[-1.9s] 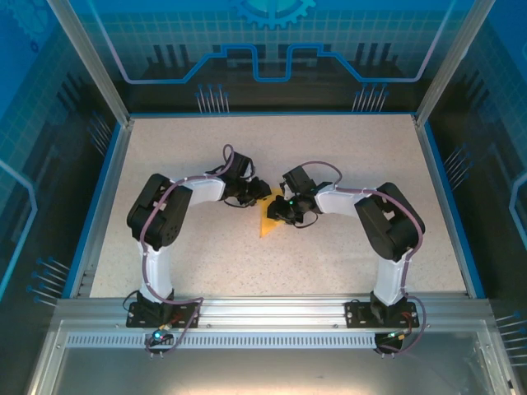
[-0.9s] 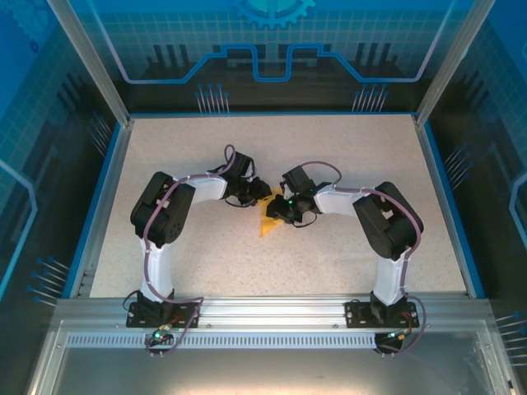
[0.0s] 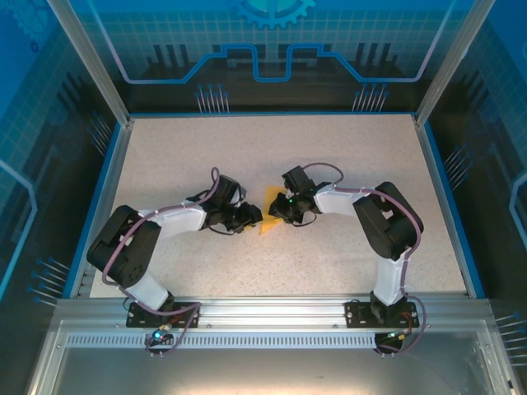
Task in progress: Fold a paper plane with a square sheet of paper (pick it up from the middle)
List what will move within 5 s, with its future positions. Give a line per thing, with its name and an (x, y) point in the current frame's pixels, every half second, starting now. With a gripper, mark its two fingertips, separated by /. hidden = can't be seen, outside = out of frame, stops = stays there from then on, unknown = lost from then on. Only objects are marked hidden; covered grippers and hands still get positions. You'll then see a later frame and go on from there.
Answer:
robot's left gripper: (254, 225)/(261, 220) (257, 232)/(263, 230) (260, 228)/(264, 227) (262, 227)/(263, 227) (262, 226)/(263, 225) (261, 226)/(263, 225) (261, 226)/(262, 225) (258, 223)/(264, 221) (266, 224)/(269, 223) (264, 228)/(267, 227) (262, 228)/(266, 226)

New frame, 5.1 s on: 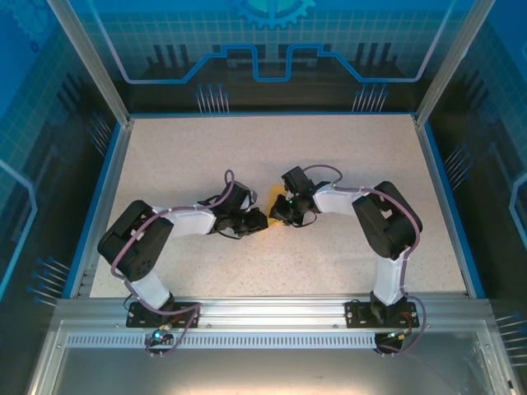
robot's left gripper: (264, 228)/(267, 227) (262, 231)/(265, 230) (261, 222)/(264, 220) (264, 226)/(265, 225) (263, 226)/(264, 226) (263, 227)/(264, 226) (263, 226)/(264, 226) (263, 227)/(264, 226) (259, 227)/(265, 225) (268, 210)/(280, 211) (269, 208)/(278, 210)
robot's right gripper: (273, 219)/(275, 220) (273, 219)/(276, 221) (273, 219)/(275, 220) (273, 219)/(275, 220) (274, 218)/(276, 219) (298, 202)/(300, 203) (273, 216)/(273, 216) (277, 216)/(277, 216) (300, 196)/(303, 197) (299, 193)/(320, 201) (295, 197)/(313, 207)

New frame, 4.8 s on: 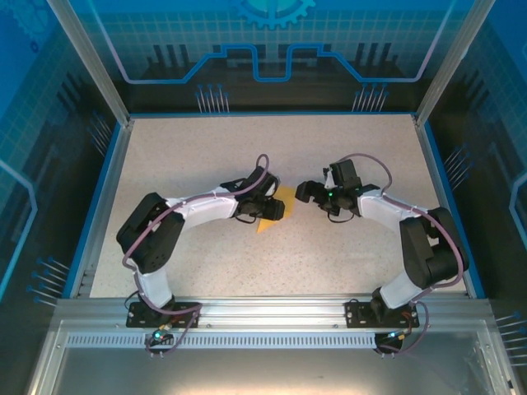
folded yellow paper: (277, 205) (277, 205) (277, 205) (277, 205) (277, 205) (282, 203) (296, 204) (310, 196) (306, 204) (302, 212) (301, 213)
robot's left gripper: (267, 210)/(279, 213) (265, 206)/(273, 206) (263, 209)/(268, 208) (262, 209)/(267, 209) (261, 209)/(266, 208) (253, 213)/(268, 212) (263, 213)/(284, 219) (263, 202)/(283, 210) (268, 212)/(285, 221) (284, 219)/(292, 230) (288, 225)/(292, 232)
robot's right gripper: (298, 196)/(318, 205) (285, 206)/(300, 214) (279, 209)/(288, 214) (280, 208)/(289, 214) (277, 212)/(282, 216) (286, 215)/(286, 215) (296, 217)/(296, 218) (303, 199)/(304, 199) (298, 206)/(299, 207) (297, 213)/(298, 213) (298, 216)/(299, 217)

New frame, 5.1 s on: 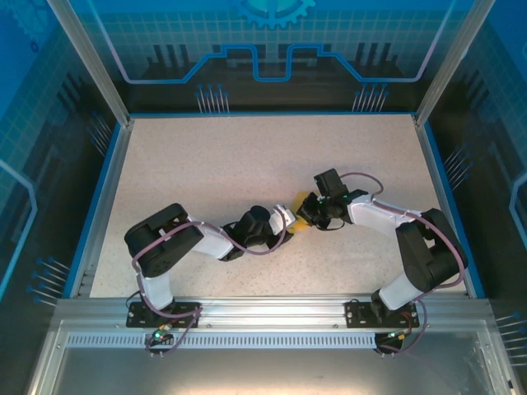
robot's left gripper: (288, 224)/(292, 231) (288, 223)/(293, 230) (288, 225)/(289, 226) (288, 227)/(289, 227) (285, 225)/(285, 225) (283, 222)/(283, 222) (281, 223)/(282, 222) (281, 222)/(282, 222) (278, 222)/(284, 220) (282, 217)/(289, 214) (285, 221)/(292, 218)
robot's right gripper: (299, 216)/(299, 217) (299, 216)/(300, 217) (296, 213)/(301, 219) (307, 211)/(315, 217) (303, 215)/(308, 218) (297, 213)/(301, 216) stops

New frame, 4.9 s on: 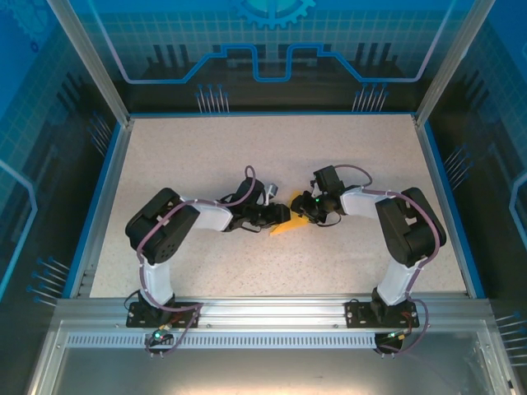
robot's left gripper: (284, 220)/(291, 218) (285, 221)/(292, 218) (278, 216)/(285, 213) (275, 217)/(283, 216) (275, 219)/(282, 222) (277, 222)/(282, 226) (278, 223)/(280, 224) (283, 220)/(284, 221) (287, 221)/(287, 221) stops

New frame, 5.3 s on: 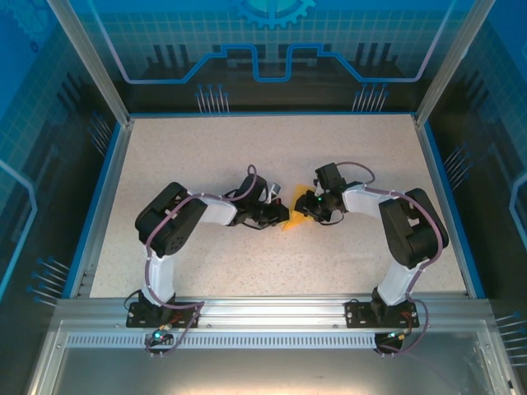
robot's left gripper: (290, 219)/(290, 219) (288, 219)/(289, 219) (288, 219)/(292, 216) (289, 218)/(294, 215) (290, 217)/(293, 215) (289, 217)/(293, 215) (291, 212)/(294, 211) (293, 214)/(295, 214) (287, 211)/(291, 209) (278, 211)/(285, 210) (281, 215)/(290, 218)

